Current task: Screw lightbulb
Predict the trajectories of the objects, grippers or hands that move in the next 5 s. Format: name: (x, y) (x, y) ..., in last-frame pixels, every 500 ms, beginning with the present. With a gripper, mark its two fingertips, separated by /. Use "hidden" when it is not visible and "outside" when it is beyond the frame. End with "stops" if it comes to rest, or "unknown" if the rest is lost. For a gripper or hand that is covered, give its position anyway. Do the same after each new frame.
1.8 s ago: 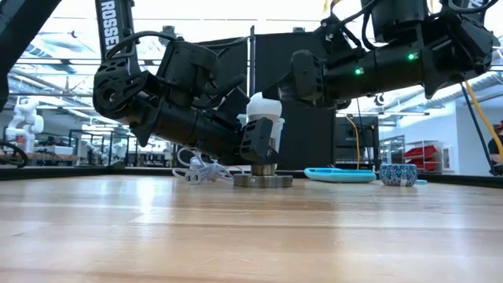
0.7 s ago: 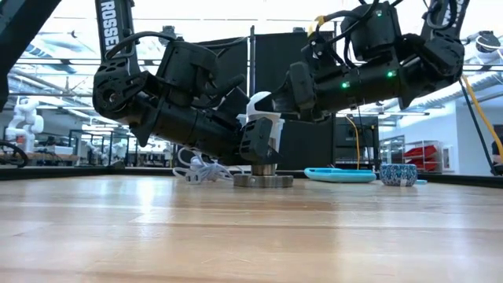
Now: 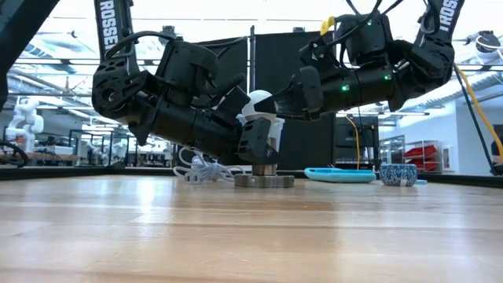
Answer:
white light bulb: (261, 113) (267, 110) (277, 105) (280, 104) (279, 105) (278, 106) (275, 108) stops
metal lamp base: (264, 167) (270, 167) (278, 167) (280, 167) (279, 167) (277, 167) stops
white power cord: (208, 168) (215, 170) (222, 172) (225, 173) (224, 172) stops
robot's left gripper: (270, 161)/(281, 161) (276, 164)/(286, 164) (288, 166)/(294, 165) (290, 167)/(295, 165) (290, 167)/(295, 165) (284, 164)/(292, 163) (276, 164)/(286, 165) stops
robot's right gripper: (254, 111)/(259, 115) (267, 105)/(261, 110) (285, 95)/(268, 105) (289, 90)/(269, 100) (281, 61)/(265, 74) (279, 40)/(282, 51) (285, 52)/(292, 63) (306, 81)/(316, 93) (284, 85)/(298, 97) (260, 97)/(279, 105) (258, 105)/(275, 110)

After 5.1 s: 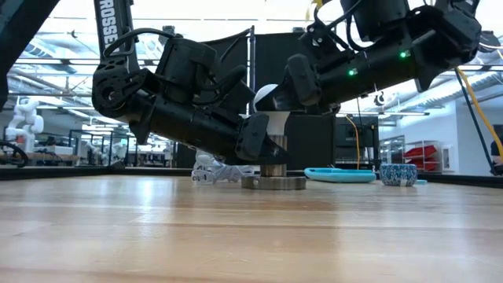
white light bulb: (273, 108) (273, 108) (269, 107) (277, 105) (282, 102) (284, 99) (283, 98) (282, 99) (279, 102) (277, 105) (272, 109)
robot's left gripper: (277, 164)/(287, 164) (277, 164)/(287, 164) (277, 165)/(286, 166) (281, 167)/(289, 167) (286, 167)/(292, 165) (289, 167)/(293, 164) (289, 167)/(293, 163) (287, 166)/(293, 164) (287, 164)/(293, 162) (281, 162)/(290, 161) (276, 160)/(285, 159)
robot's right gripper: (256, 105)/(272, 110) (255, 107)/(267, 109) (254, 113)/(258, 113) (272, 106)/(264, 108) (278, 98)/(266, 103) (284, 81)/(262, 85) (273, 38)/(256, 47) (287, 57)/(288, 67) (331, 67)/(328, 88) (311, 94)/(317, 104) (291, 89)/(305, 103)

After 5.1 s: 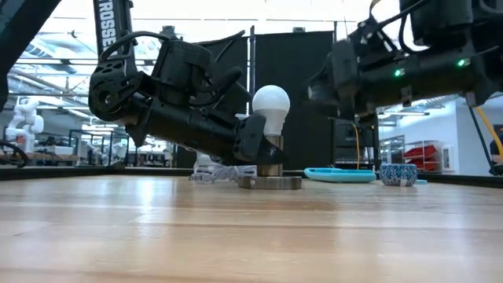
white light bulb: (271, 109) (271, 109) (270, 109) (270, 108) (271, 105) (274, 103) (276, 101) (279, 99) (280, 99) (277, 100) (273, 107)
metal lamp base: (270, 167) (270, 167) (270, 167) (271, 167) (275, 167) (277, 166) (279, 166) (281, 166) (282, 166) (280, 165) (273, 167)
robot's left gripper: (276, 160)/(286, 159) (276, 160)/(286, 160) (276, 160)/(286, 160) (277, 162)/(286, 161) (283, 163)/(291, 164) (290, 163)/(294, 162) (291, 164)/(294, 162) (291, 164)/(294, 161) (290, 164)/(294, 161) (288, 163)/(294, 161) (280, 160)/(289, 159)
robot's right gripper: (290, 94)/(305, 107) (265, 102)/(284, 112) (252, 97)/(270, 108) (253, 102)/(265, 112) (262, 94)/(262, 105) (276, 89)/(262, 101) (277, 82)/(257, 95) (276, 71)/(257, 85) (283, 31)/(273, 47) (299, 46)/(300, 64) (318, 57)/(323, 77)

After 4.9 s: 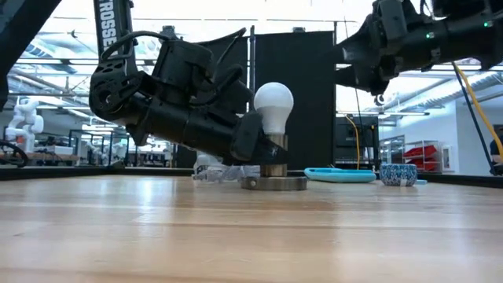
white light bulb: (273, 107) (273, 108) (273, 108) (271, 107) (270, 107) (269, 106) (271, 105) (274, 104) (283, 100) (279, 101) (278, 103)
robot's right gripper: (318, 58)/(322, 77) (309, 70)/(316, 91) (270, 92)/(289, 104) (255, 97)/(273, 105) (253, 102)/(264, 108) (260, 100)/(261, 105) (264, 98)/(259, 105) (270, 95)/(260, 102) (288, 84)/(267, 94) (279, 69)/(259, 87) (279, 36)/(266, 53)

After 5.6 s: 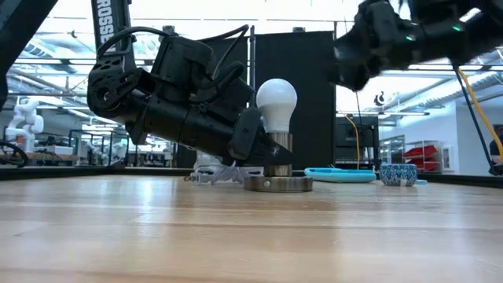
robot's right gripper: (308, 54)/(307, 72) (299, 74)/(305, 95) (264, 91)/(279, 107) (262, 97)/(274, 107) (260, 99)/(267, 107) (262, 104)/(258, 113) (284, 93)/(266, 104) (293, 83)/(265, 95) (292, 73)/(258, 93) (278, 23)/(263, 39) (301, 32)/(302, 42)

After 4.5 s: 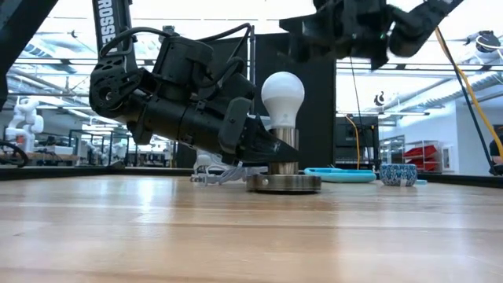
white light bulb: (283, 99) (282, 100) (279, 103) (275, 106) (270, 110) (268, 110) (269, 109) (271, 107) (276, 103) (285, 95) (291, 86)
metal lamp base: (284, 165) (282, 166) (280, 167) (275, 167) (270, 167) (268, 167) (269, 166) (273, 166) (279, 166) (283, 164) (286, 159)
white power cord: (224, 172) (224, 172) (222, 172) (218, 172) (214, 171) (213, 171) (214, 171) (216, 171) (222, 172) stops
robot's left gripper: (288, 167)/(293, 165) (286, 167)/(292, 165) (282, 166)/(290, 165) (276, 161)/(285, 161) (274, 160)/(284, 161) (273, 160)/(283, 160) (273, 162)/(283, 162) (277, 164)/(286, 165) (286, 168)/(292, 167) (292, 167)/(293, 163) (294, 163)/(293, 157)
robot's right gripper: (278, 23)/(263, 39) (301, 32)/(302, 42) (334, 79)/(339, 96) (327, 74)/(330, 91) (277, 88)/(290, 103) (252, 99)/(269, 109) (253, 102)/(265, 108) (260, 104)/(265, 109) (271, 96)/(265, 104) (287, 81)/(269, 92) (298, 69)/(273, 80)

